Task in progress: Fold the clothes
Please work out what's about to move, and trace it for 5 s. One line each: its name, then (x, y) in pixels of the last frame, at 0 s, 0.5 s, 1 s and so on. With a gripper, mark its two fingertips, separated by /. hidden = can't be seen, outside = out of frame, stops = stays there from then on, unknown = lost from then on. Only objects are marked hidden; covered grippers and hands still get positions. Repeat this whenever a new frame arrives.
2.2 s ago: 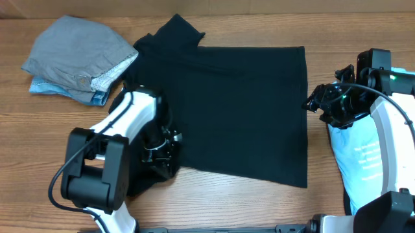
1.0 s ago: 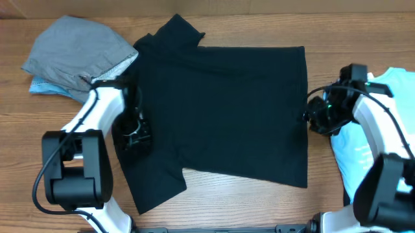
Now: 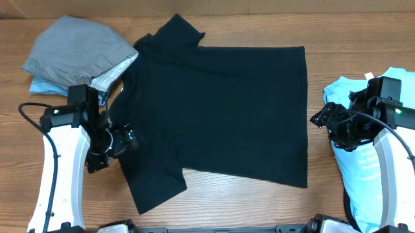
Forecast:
robot's left gripper: (108, 165)/(137, 147) (116, 179)/(140, 159) (129, 203)/(149, 181) (131, 195)/(141, 183) (142, 186)/(142, 186) (147, 183)/(147, 182) (135, 182)/(135, 181) (134, 182)/(134, 182) (134, 181)/(134, 181) (134, 181)/(134, 181) (139, 185)/(139, 184)
robot's right gripper: (311, 121)/(329, 136) (311, 121)/(329, 137) (311, 119)/(329, 136) (311, 119)/(329, 136) (310, 117)/(332, 138) (319, 135)/(340, 159) (310, 158)/(324, 176) (304, 165)/(313, 180) (299, 172)/(308, 187) (301, 182)/(301, 184) (311, 170)/(311, 170)

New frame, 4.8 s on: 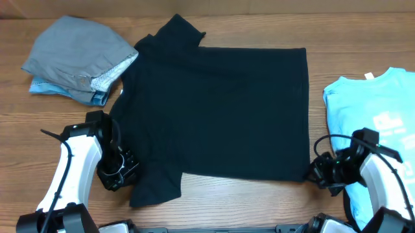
black t-shirt: (207, 114) (209, 121) (210, 110) (212, 102) stops
robot's left gripper: (136, 182)/(136, 182) (137, 193)/(137, 193) (131, 162)/(131, 162) (137, 129)/(137, 129) (136, 112)/(136, 112) (127, 130)/(142, 119) (145, 134)/(160, 129) (165, 137)/(181, 139) (171, 107)/(173, 108) (153, 113)/(174, 119) (155, 125)/(171, 131)
robot's right gripper: (305, 178)/(305, 178) (311, 177)/(311, 177) (317, 157)/(317, 157) (317, 142)/(317, 142) (319, 128)/(319, 130) (309, 120)/(318, 137) (299, 130)/(310, 145) stops

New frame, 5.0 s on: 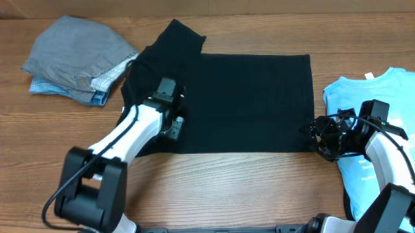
robot's left gripper: (155, 125)/(171, 131) (152, 110)/(158, 112) (132, 110)/(157, 116) (108, 116)/(139, 113) (126, 110)/(152, 107) (138, 121)/(155, 120) (129, 130)/(151, 129) (131, 137)/(145, 135) (129, 128)/(132, 128) (121, 128)/(134, 126) (124, 124)/(132, 123)
robot's right gripper: (299, 130)/(310, 145) (299, 130)/(310, 145) (299, 131)/(310, 146) (299, 131)/(310, 146) (300, 133)/(312, 148) (302, 134)/(314, 149) (301, 134)/(314, 149) (301, 134)/(314, 149) (302, 134)/(314, 149) (309, 139)/(323, 154) (309, 145)/(312, 148)

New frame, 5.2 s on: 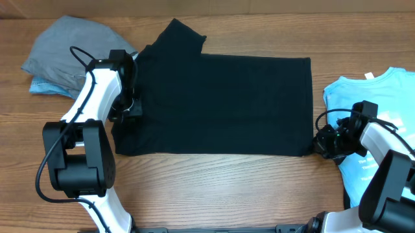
black t-shirt: (211, 101) (224, 106) stops
robot's left gripper: (126, 122)/(129, 121) (121, 120)/(133, 120) (124, 135)/(141, 133) (136, 134)/(138, 134) (131, 132)/(138, 132) (127, 142)/(147, 140) (137, 150)/(138, 150) (129, 128)/(129, 128) (115, 134)/(139, 134) (110, 99)/(134, 97) (87, 93)/(121, 88)
robot's right gripper: (311, 150)/(312, 150) (324, 155)/(324, 155) (324, 156)/(324, 156) (324, 155)/(324, 155) (324, 155)/(324, 155) (324, 155)/(324, 155) (324, 155)/(324, 155) (324, 154)/(324, 154) (321, 151)/(328, 158) (330, 111)/(339, 121) (322, 109)/(333, 121)

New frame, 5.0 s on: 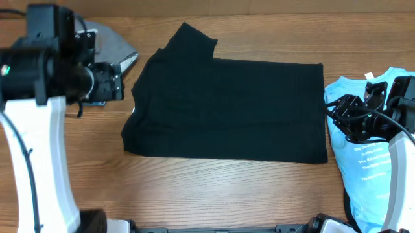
black t-shirt: (224, 106) (224, 106) (224, 106) (224, 106) (224, 106) (224, 106) (224, 106) (224, 106) (224, 106) (217, 108) (207, 112)
robot's left gripper: (87, 93)/(121, 88) (104, 106)/(139, 96) (109, 106)/(143, 96) (109, 108)/(143, 98) (110, 117)/(144, 105) (112, 140)/(144, 126) (111, 158)/(139, 141) (115, 158)/(140, 143) (117, 148)/(134, 137) (126, 146)/(127, 146) (114, 156)/(114, 156)
robot's right gripper: (322, 109)/(333, 121) (320, 107)/(333, 122) (319, 106)/(335, 123) (319, 106)/(335, 123) (320, 107)/(336, 124) (319, 119)/(336, 136) (307, 139)/(323, 157) (309, 145)/(325, 163) (311, 143)/(326, 161) (311, 143)/(327, 161) (302, 154)/(312, 169)

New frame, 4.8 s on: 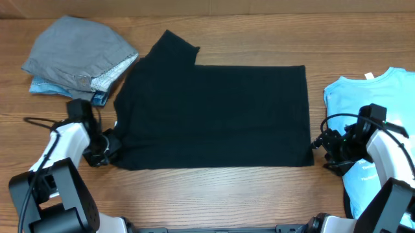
black t-shirt: (207, 112) (206, 113) (214, 123) stops
robot's left gripper: (114, 156)/(114, 156) (114, 156)/(114, 156) (115, 163)/(117, 162) (99, 160)/(116, 149) (130, 68)/(164, 71) (160, 53)/(185, 58) (166, 55)/(186, 60) (177, 63)/(177, 63) (173, 54)/(173, 54) (172, 57)/(172, 57) (173, 58)/(173, 58)
robot's right gripper: (309, 148)/(323, 166) (301, 159)/(303, 163) (314, 174)/(318, 179) (327, 144)/(335, 155) (335, 80)/(349, 94) (324, 85)/(338, 101) (324, 89)/(339, 105) (333, 73)/(347, 86) (321, 69)/(333, 79) (302, 76)/(314, 84) (301, 78)/(309, 83)

